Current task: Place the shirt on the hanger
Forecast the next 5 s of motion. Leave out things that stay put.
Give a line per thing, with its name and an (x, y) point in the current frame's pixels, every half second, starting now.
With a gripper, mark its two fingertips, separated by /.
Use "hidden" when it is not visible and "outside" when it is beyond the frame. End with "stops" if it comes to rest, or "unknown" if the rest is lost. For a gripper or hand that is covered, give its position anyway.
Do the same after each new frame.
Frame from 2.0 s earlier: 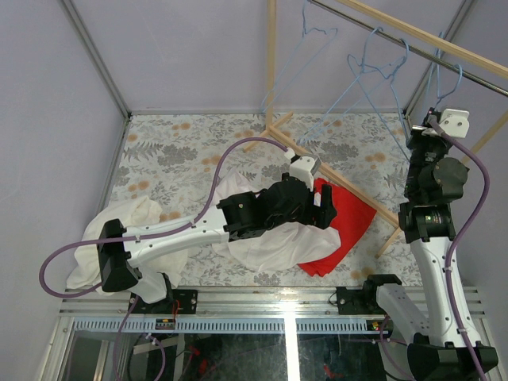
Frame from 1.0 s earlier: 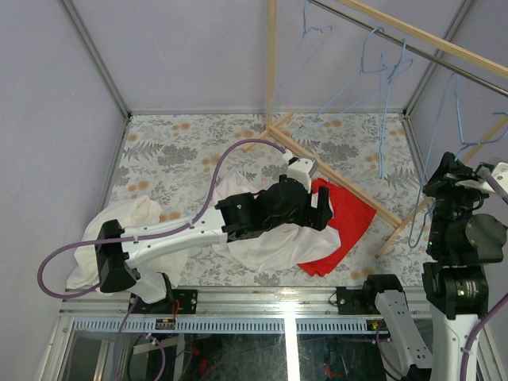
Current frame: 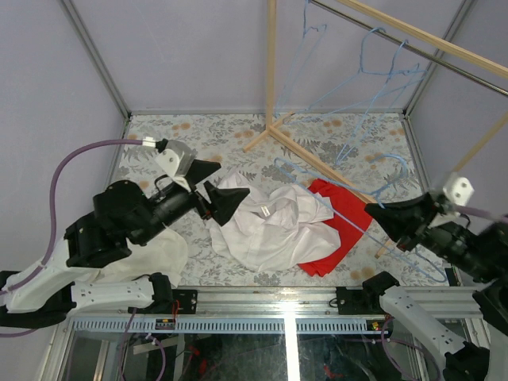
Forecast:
blue wire hanger: (367, 213) (330, 222) (339, 224) (341, 225) (341, 226) (341, 226) (341, 229) (323, 213) (301, 202) (292, 197) (290, 195)
white collared shirt: (273, 226) (273, 226) (273, 226) (273, 226) (273, 226) (273, 226) (273, 225) (273, 225) (272, 225) (271, 222) (268, 215)
robot's left gripper: (225, 167)/(250, 190) (251, 193)/(266, 220) (229, 187)/(253, 201) (217, 214)/(233, 215) (235, 218)/(247, 218) (237, 221)/(244, 220) (240, 205)/(240, 205) (241, 199)/(241, 199) (249, 193)/(249, 193) (268, 193)/(268, 193) (290, 189)/(290, 189)
robot's right gripper: (364, 205)/(365, 205) (321, 219)/(321, 219) (334, 215)/(335, 214) (335, 217)/(336, 217) (335, 217)/(336, 217) (336, 219)/(336, 218) (337, 223)/(337, 223) (318, 208)/(318, 207) (295, 198)/(295, 198) (284, 192)/(284, 192) (279, 189)/(279, 189)

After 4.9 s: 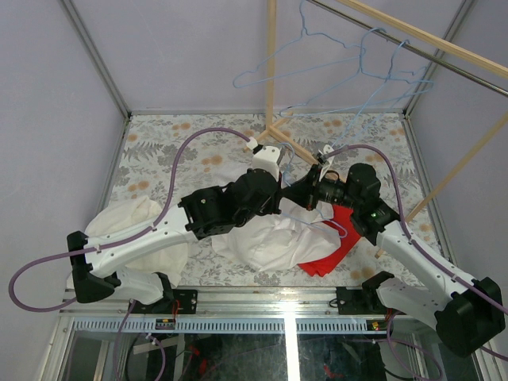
blue wire hanger: (290, 195) (293, 195) (298, 197) (303, 198) (305, 209) (307, 217) (307, 221) (308, 221) (295, 223) (282, 224) (271, 204)
white collared shirt: (269, 218) (265, 209) (267, 211) (269, 212) (270, 220) (271, 227) (271, 230) (271, 230) (267, 232) stops
robot's left gripper: (282, 192)/(282, 192) (293, 185)/(293, 185) (279, 179)/(297, 188) (240, 167)/(258, 190) (259, 174)/(266, 203) (278, 198)/(280, 218) (284, 209)/(284, 222) (285, 213)/(285, 221) (281, 221)/(281, 221) (259, 226)/(259, 226) (254, 207)/(254, 207)
robot's right gripper: (280, 192)/(280, 191) (282, 178)/(283, 178) (291, 179)/(291, 179) (295, 183)/(295, 183) (293, 206)/(293, 205) (294, 218)/(294, 218) (295, 224)/(295, 224) (296, 227)/(296, 226) (296, 228)/(295, 224) (318, 211)/(326, 197) (350, 211)/(366, 206)

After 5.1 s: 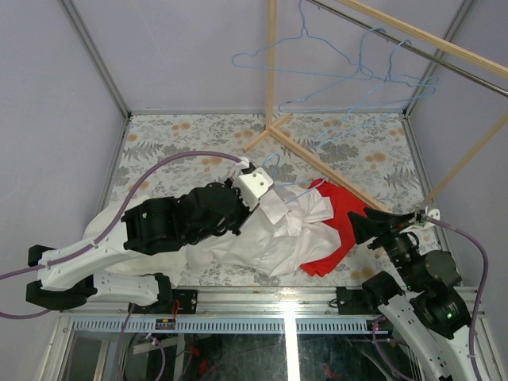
blue wire hanger: (268, 198) (270, 192) (271, 186) (272, 185) (272, 191) (269, 195) (268, 196) (271, 198) (281, 199) (291, 208) (291, 204)
white collared shirt: (264, 230) (265, 229) (267, 228) (267, 228) (266, 228) (264, 228) (266, 226) (269, 223) (278, 220) stops
robot's left gripper: (256, 205)/(256, 205) (257, 202)/(257, 202) (259, 200)/(259, 200) (262, 198)/(262, 198) (263, 199)/(263, 199) (257, 209)/(257, 209) (255, 213)/(255, 213) (256, 216)/(256, 216) (262, 217)/(262, 217) (273, 224)/(273, 224) (264, 229)/(264, 229)
robot's right gripper: (349, 212)/(365, 208) (320, 218)/(332, 218) (300, 213)/(307, 214) (298, 217)/(302, 219) (302, 214)/(302, 214) (312, 203)/(312, 203) (331, 180)/(331, 180) (334, 171)/(334, 171) (344, 165)/(344, 165) (355, 168)/(355, 168) (354, 167)/(354, 167)

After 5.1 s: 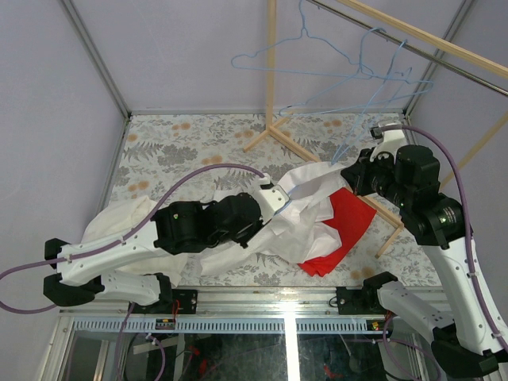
blue wire hanger: (291, 202) (286, 199) (279, 194) (263, 195) (269, 207) (278, 217) (286, 226) (291, 230) (291, 230) (291, 230) (292, 226)
white collared shirt: (282, 219) (281, 217) (280, 214) (271, 217) (264, 228) (264, 233) (267, 236) stops
robot's left gripper: (259, 223)/(259, 223) (262, 221)/(262, 221) (255, 221)/(255, 221) (244, 212)/(244, 212) (253, 227)/(253, 227) (259, 237)/(259, 237) (263, 245)/(263, 245) (268, 247)/(268, 247) stops
robot's right gripper: (344, 172)/(344, 172) (361, 153)/(361, 153) (357, 162)/(357, 162) (336, 187)/(337, 186) (340, 197)/(359, 178) (320, 209)/(332, 186) (317, 222)/(323, 198) (313, 223)/(317, 203) (309, 219)/(312, 206) (305, 218)/(306, 213) (303, 197)/(303, 197)

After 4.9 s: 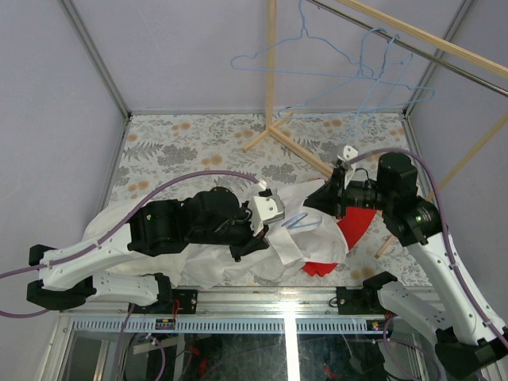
blue wire hanger: (292, 228) (288, 214) (273, 200) (261, 187) (255, 150) (243, 107) (239, 144) (249, 174) (252, 180) (257, 185) (262, 187)
white collared shirt: (269, 237) (269, 234) (265, 230) (260, 225) (263, 195) (256, 168) (248, 197) (248, 216) (248, 220) (249, 225) (251, 227)
robot's left gripper: (269, 246)/(269, 246) (265, 230)/(265, 230) (248, 213)/(248, 213) (244, 205)/(244, 205) (239, 175)/(239, 175) (224, 130)/(224, 130) (237, 186)/(237, 186) (241, 194)/(241, 194) (239, 203)/(239, 203) (248, 204)/(248, 204) (258, 204)/(258, 204)
robot's right gripper: (303, 201)/(303, 201) (309, 194)/(314, 187) (316, 195)/(329, 182) (308, 185)/(309, 184) (305, 130)/(305, 130) (306, 70)/(306, 70) (289, 140)/(289, 140) (268, 178)/(268, 178) (289, 173)/(300, 159) (269, 182)/(281, 164) (264, 172)/(275, 156)

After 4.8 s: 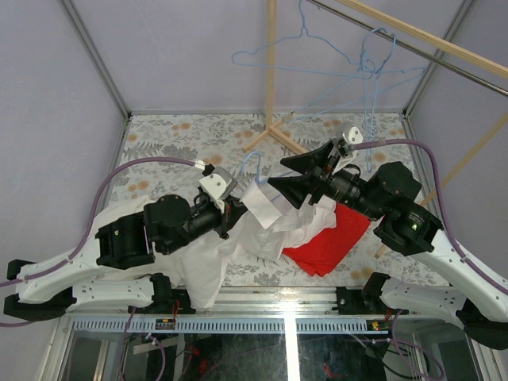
blue wire hanger: (259, 187) (267, 187) (271, 187) (282, 175) (298, 161) (318, 154) (333, 155) (354, 133) (375, 107) (384, 76) (362, 71)
white collared shirt: (249, 227) (253, 227) (255, 226) (261, 219) (271, 207) (280, 198) (285, 196) (295, 183) (305, 168) (309, 153) (301, 158)
robot's left gripper: (251, 205)/(251, 205) (259, 204)/(259, 204) (262, 204)/(262, 204) (249, 190)/(263, 202) (185, 173)/(211, 184) (203, 189)/(229, 201) (222, 193)/(231, 197) (215, 181)/(215, 181) (210, 159)/(210, 159) (190, 130)/(190, 130) (184, 132)/(184, 132)
robot's right gripper: (269, 179)/(281, 161) (260, 172)/(270, 159) (258, 170)/(260, 167) (267, 156)/(267, 156) (290, 125)/(291, 125) (304, 120)/(304, 120) (318, 120)/(318, 120) (341, 111)/(342, 111) (367, 81)/(367, 81) (388, 32)/(388, 31) (378, 27)/(379, 27)

